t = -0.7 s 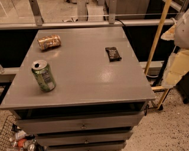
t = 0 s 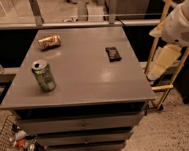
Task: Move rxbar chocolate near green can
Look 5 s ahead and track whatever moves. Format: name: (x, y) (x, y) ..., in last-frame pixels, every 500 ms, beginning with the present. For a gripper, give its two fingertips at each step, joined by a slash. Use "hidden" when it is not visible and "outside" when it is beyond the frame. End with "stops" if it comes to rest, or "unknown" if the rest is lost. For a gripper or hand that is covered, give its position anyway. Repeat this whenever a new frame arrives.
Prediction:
black rxbar chocolate bar: (113, 54) (113, 54) (113, 54) (113, 54) (113, 54) (113, 54) (113, 54) (113, 54) (112, 55) (109, 56) (102, 56)
robot gripper with yellow fingers: (151, 78)/(150, 34) (117, 67)/(122, 32) (104, 63)/(112, 32) (101, 61)/(112, 32) (98, 58)/(114, 36) (98, 60)/(114, 41) (98, 61)/(114, 45) (100, 60)/(113, 47) (103, 58)/(110, 50) (103, 55)/(105, 52) (100, 50)/(101, 48)

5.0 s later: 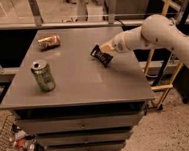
black rxbar chocolate bar: (102, 56) (93, 55) (88, 55) (85, 55) (78, 57) (70, 64) (66, 71) (65, 73) (65, 74) stops
robot gripper with yellow fingers: (100, 50)/(101, 48) (92, 50)/(92, 47) (87, 50)/(87, 47) (84, 50)/(83, 48) (76, 51)/(75, 49) (67, 57)/(66, 55) (61, 65)/(60, 62) (60, 67)/(59, 65) (59, 69)/(58, 67) (59, 72)/(57, 64) (63, 78)/(59, 54)

